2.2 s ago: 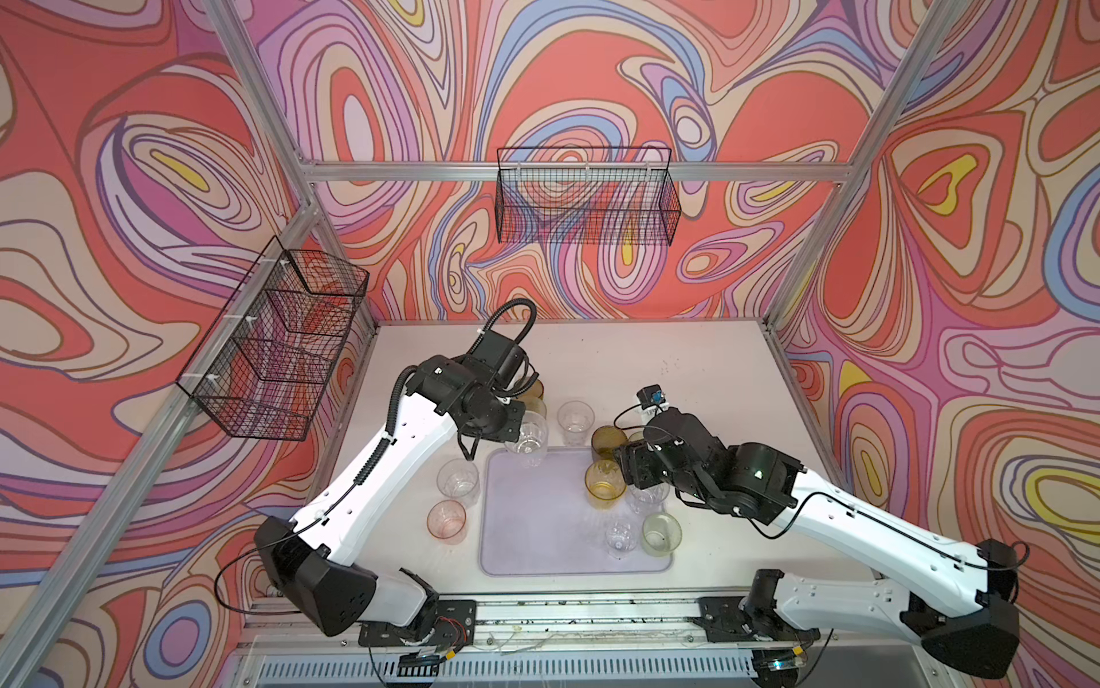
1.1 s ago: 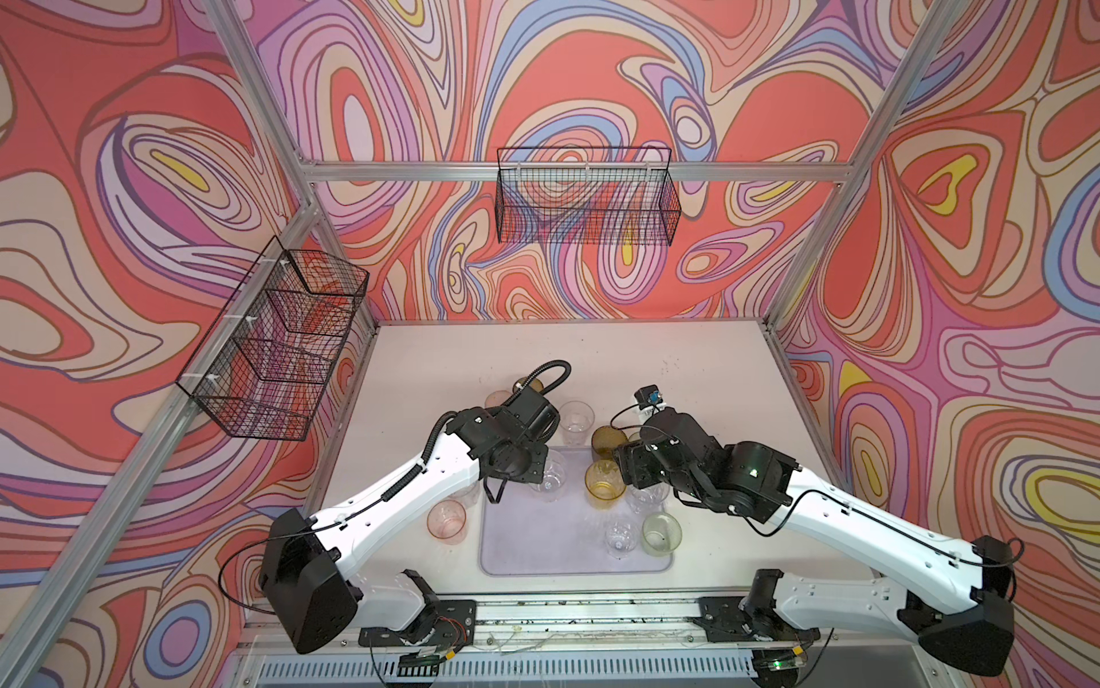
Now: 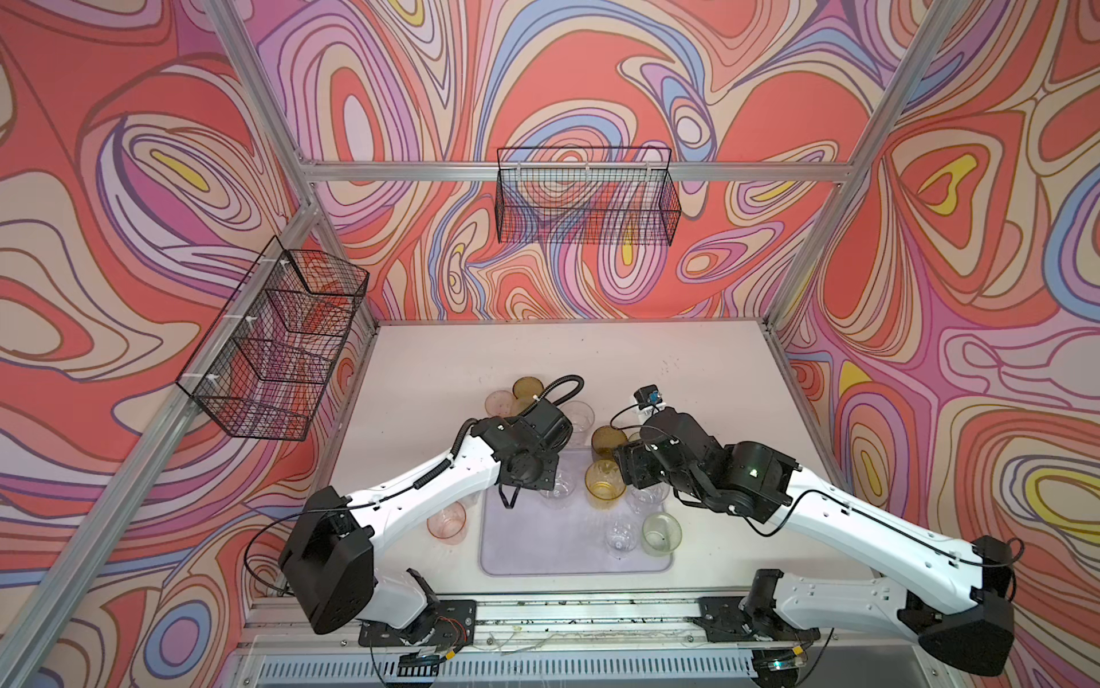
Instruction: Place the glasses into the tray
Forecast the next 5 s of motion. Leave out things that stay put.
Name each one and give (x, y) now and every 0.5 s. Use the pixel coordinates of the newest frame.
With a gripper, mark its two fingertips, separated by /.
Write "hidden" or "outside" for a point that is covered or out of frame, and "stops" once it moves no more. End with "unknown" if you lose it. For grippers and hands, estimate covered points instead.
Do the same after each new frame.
robot's left gripper: (537, 476)/(539, 476) (539, 480)/(541, 480) (541, 483)/(543, 483) (541, 482)/(544, 483) (541, 482)/(545, 482) (539, 474)/(554, 477) (544, 451)/(561, 456) (549, 428)/(566, 435) (555, 405)/(571, 412) stops

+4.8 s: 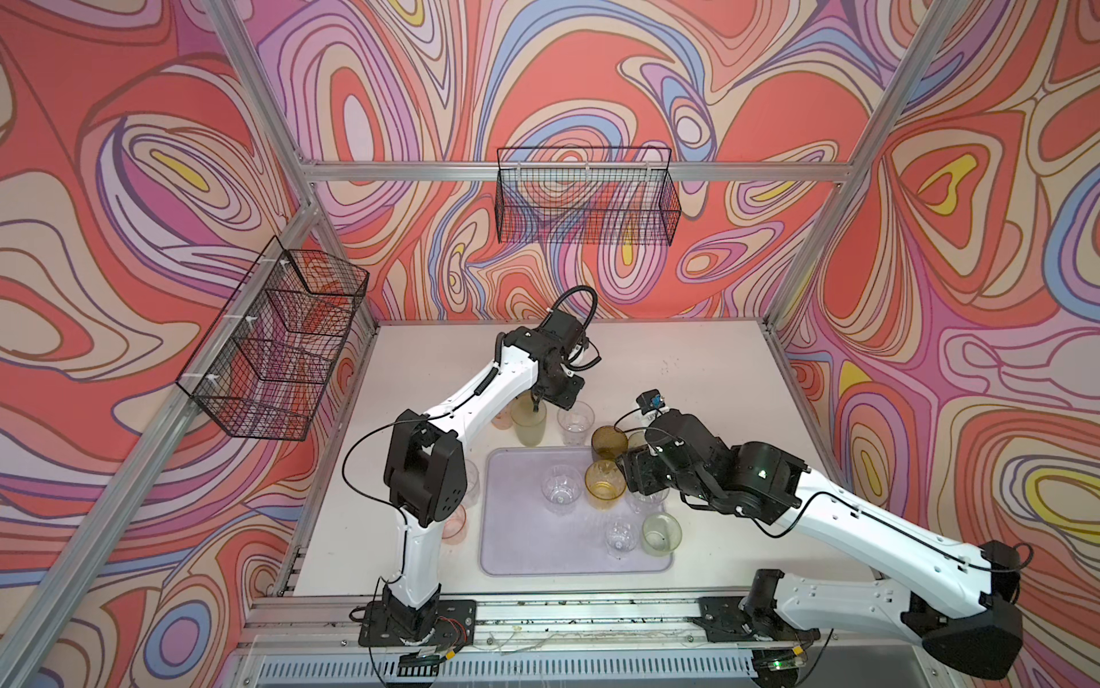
clear faceted glass: (576, 421) (576, 421) (576, 421) (576, 421) (576, 421) (578, 419) (579, 414) (577, 407) (573, 398) (567, 393) (559, 399)
robot's left gripper: (559, 396)/(574, 403) (559, 398)/(572, 404) (560, 405)/(572, 410) (562, 407)/(570, 411) (564, 405)/(569, 407) (563, 406)/(566, 407) (564, 402)/(566, 402) (562, 396)/(563, 397) (556, 386)/(558, 386) (549, 382)/(551, 382) (539, 386)/(541, 386)

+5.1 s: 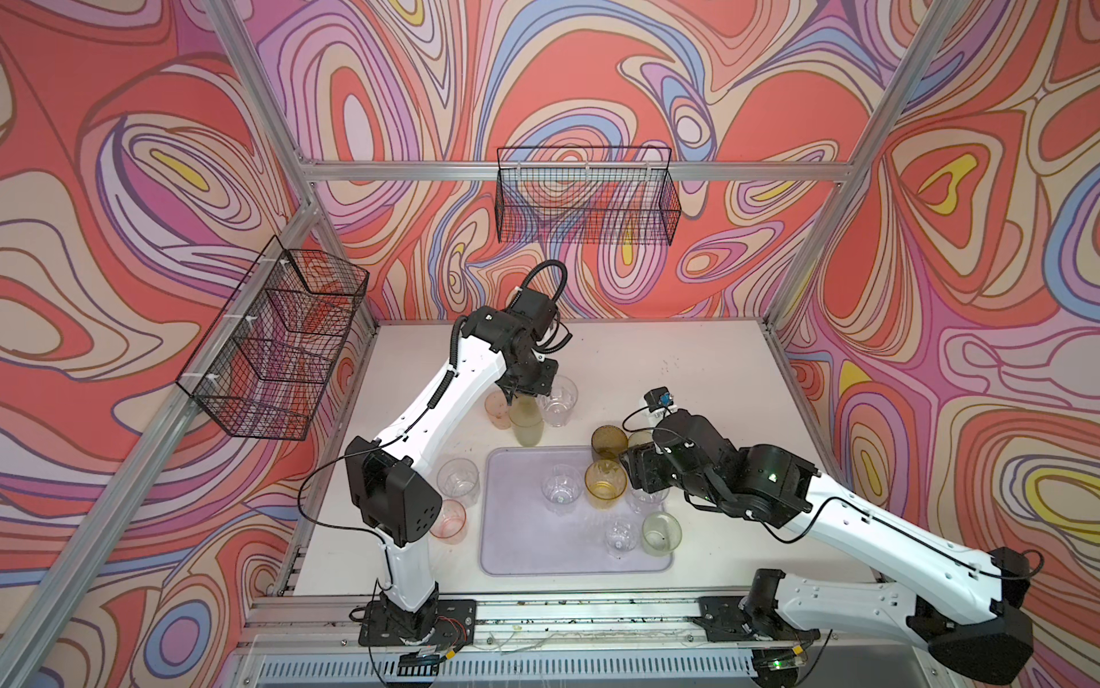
clear faceted glass: (557, 401) (553, 423) (561, 432) (569, 437) (567, 441) stops
robot's left gripper: (538, 390)/(539, 390) (534, 414)/(536, 414) (541, 424)/(543, 424) (548, 429)/(550, 429) (548, 433)/(549, 433) (548, 437)/(550, 437) (550, 440)/(552, 440) (551, 442)/(553, 442) (551, 442)/(554, 443) (547, 436)/(557, 439) (541, 412)/(552, 414)

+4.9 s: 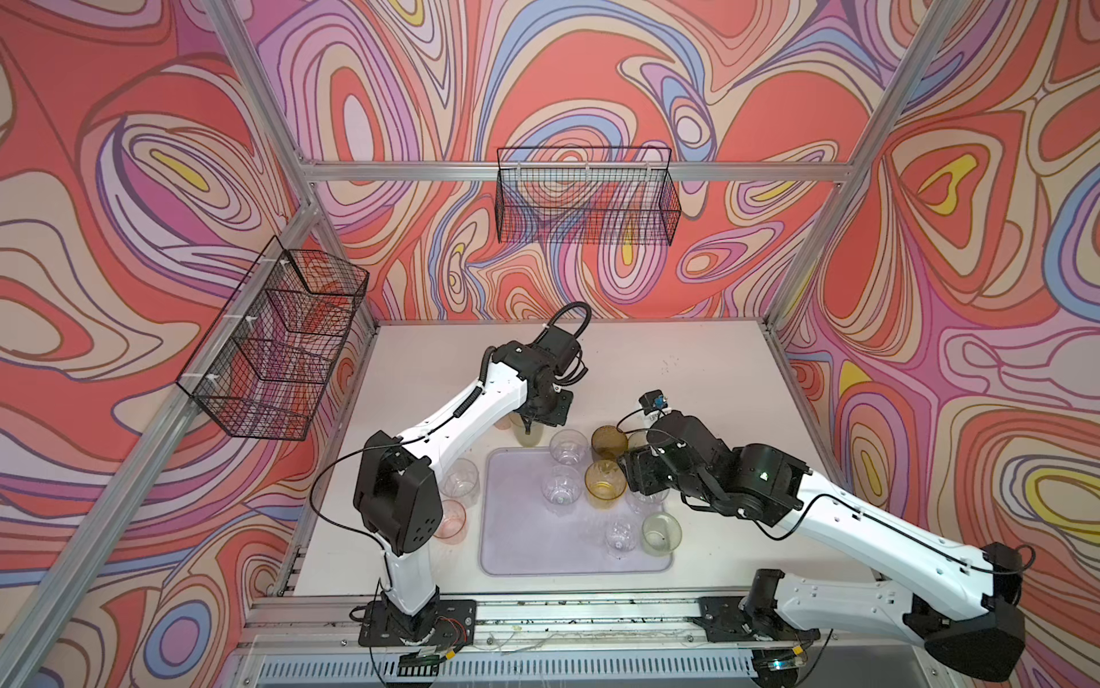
robot's left gripper: (545, 415)/(555, 418) (522, 402)/(536, 405) (504, 398)/(518, 399) (507, 402)/(521, 404) (507, 409)/(520, 410) (509, 411)/(518, 412) (511, 411)/(515, 412) (513, 412)/(514, 412) (511, 408)/(512, 408) (508, 399)/(510, 399) (503, 399)/(505, 399)

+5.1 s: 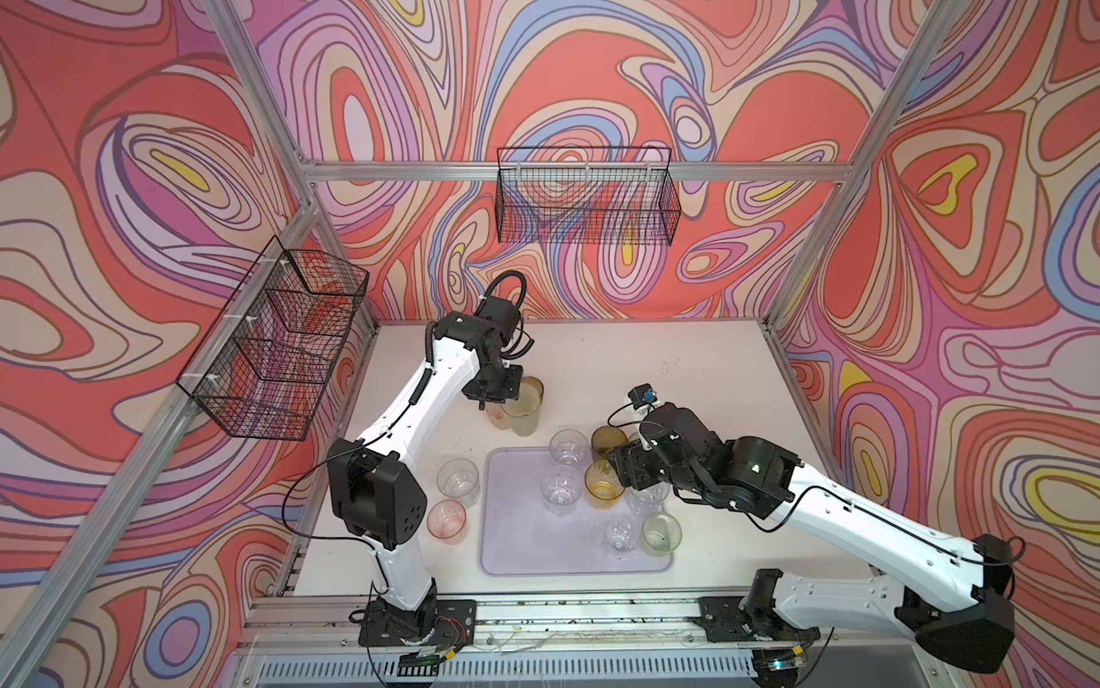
tall pale green glass: (522, 409) (514, 413) (506, 434) (500, 459) (501, 479) (503, 494) (509, 502) (523, 510) (541, 519) (556, 527) (564, 531)
robot's left gripper: (502, 399)/(504, 399) (492, 405)/(494, 405) (484, 427)/(486, 427) (477, 453)/(479, 453) (477, 471)/(479, 472) (479, 488)/(481, 488) (486, 494)/(487, 494) (502, 504)/(504, 504) (519, 513)/(520, 513) (533, 516)/(535, 516) (542, 522)/(543, 522)

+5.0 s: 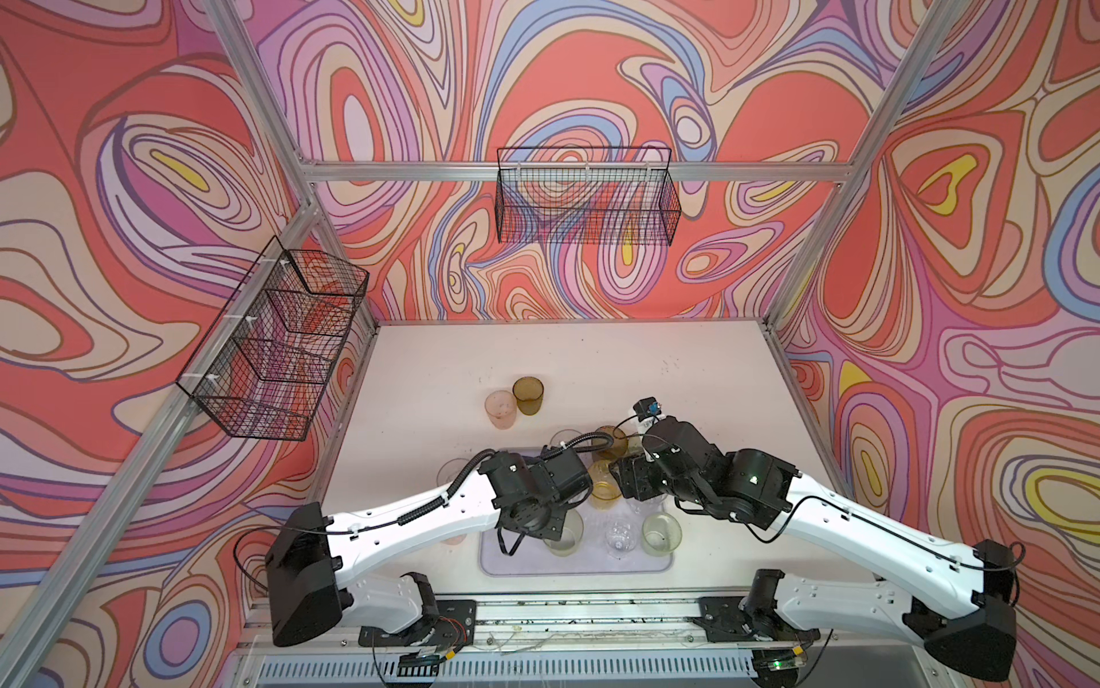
robot's left gripper: (542, 522)/(543, 522) (548, 523)/(550, 523) (550, 522)/(552, 522) (548, 519)/(558, 522) (550, 504)/(565, 508) (548, 473)/(566, 478) (540, 453)/(558, 459) (517, 430)/(536, 433) (499, 415)/(517, 415) (482, 407)/(500, 405) (480, 407)/(497, 405)

